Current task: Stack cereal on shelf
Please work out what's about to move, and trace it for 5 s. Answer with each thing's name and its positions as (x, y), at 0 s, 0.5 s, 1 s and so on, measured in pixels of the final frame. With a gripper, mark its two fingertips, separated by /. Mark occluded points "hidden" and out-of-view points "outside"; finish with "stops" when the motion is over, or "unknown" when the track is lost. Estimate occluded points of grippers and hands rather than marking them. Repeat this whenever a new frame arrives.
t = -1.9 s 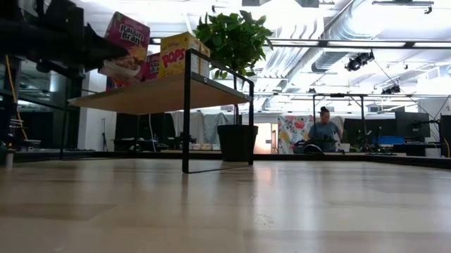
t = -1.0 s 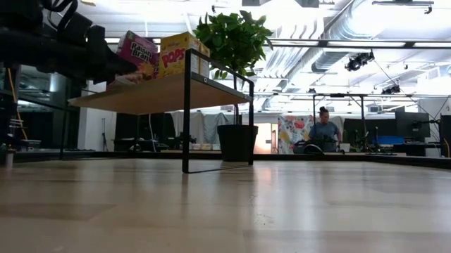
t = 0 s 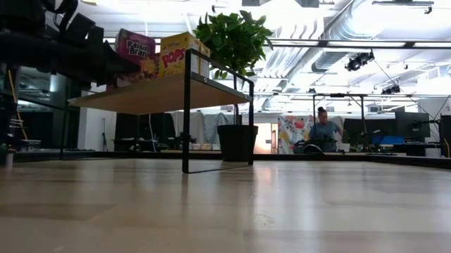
left gripper: (141, 68)/(130, 69) (142, 68)/(128, 69) (143, 68)/(126, 69) (135, 55)/(121, 63) (122, 48)/(116, 60) (107, 30)/(111, 49) (88, 9)/(104, 38) (112, 29)/(118, 50) (126, 39)/(124, 50) (129, 58)/(125, 61) (130, 74)/(126, 73)

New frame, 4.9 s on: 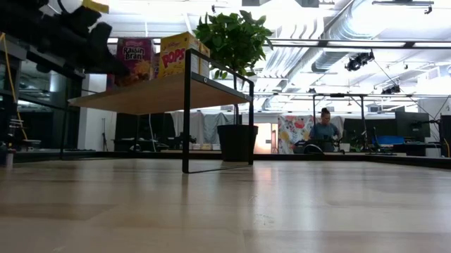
purple Raisin Bran cereal box: (134, 63) (140, 63) (143, 63) stops
left gripper: (130, 72)/(126, 71) (129, 80)/(126, 79) (134, 82)/(131, 80) (139, 74)/(137, 74) (124, 34)/(122, 36) (105, 21)/(103, 23) (97, 20)/(95, 22) (93, 19)/(92, 22) (97, 22)/(95, 25) (96, 23)/(95, 26) (94, 30)/(93, 33)
right gripper: outside outside outside outside (228, 1)/(231, 4) (236, 8)/(240, 11) (289, 27)/(293, 30) (339, 48)/(342, 50) (333, 58)/(336, 61) (344, 70)/(346, 73) (350, 88)/(352, 90)

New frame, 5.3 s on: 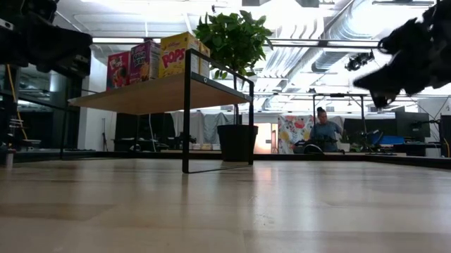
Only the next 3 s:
right gripper: (353, 83)/(355, 85) (354, 65)/(356, 67) (354, 58)/(357, 60) stops

